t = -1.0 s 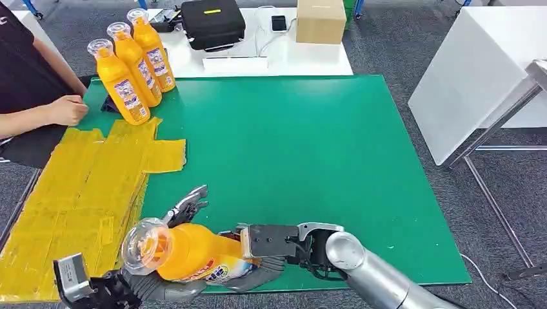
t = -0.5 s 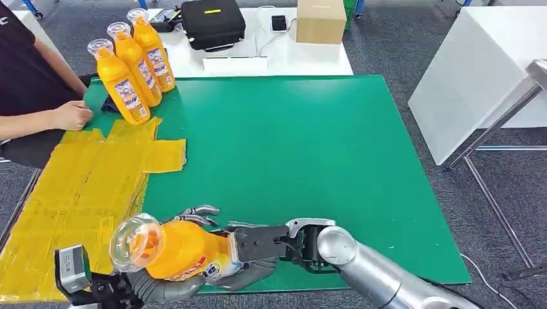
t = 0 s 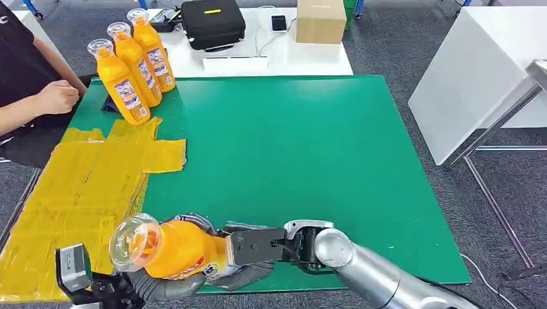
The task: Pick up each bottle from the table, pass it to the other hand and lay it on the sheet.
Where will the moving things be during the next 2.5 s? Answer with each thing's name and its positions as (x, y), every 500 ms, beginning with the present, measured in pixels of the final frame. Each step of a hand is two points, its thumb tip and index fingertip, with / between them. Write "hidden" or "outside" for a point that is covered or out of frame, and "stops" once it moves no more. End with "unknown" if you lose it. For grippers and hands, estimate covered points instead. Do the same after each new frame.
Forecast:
orange juice bottle: (178, 250) (155, 240) (133, 229) (119, 223) (133, 206) (133, 211)
left robot hand: (204, 277)/(213, 229) (179, 260)/(188, 218) (154, 244)/(162, 208) (137, 232)/(146, 202) (140, 219)/(144, 188) (151, 218)/(126, 175)
right robot hand: (209, 283)/(205, 233) (254, 260)/(240, 210) (299, 238)/(275, 187) (333, 222)/(303, 169) (334, 229)/(303, 176) (333, 237)/(305, 182)
human hand: (68, 83)/(77, 91) (74, 89)/(81, 98) (80, 96)/(86, 104) (85, 101)/(91, 109) (74, 110)/(79, 117) (78, 166)/(74, 178)

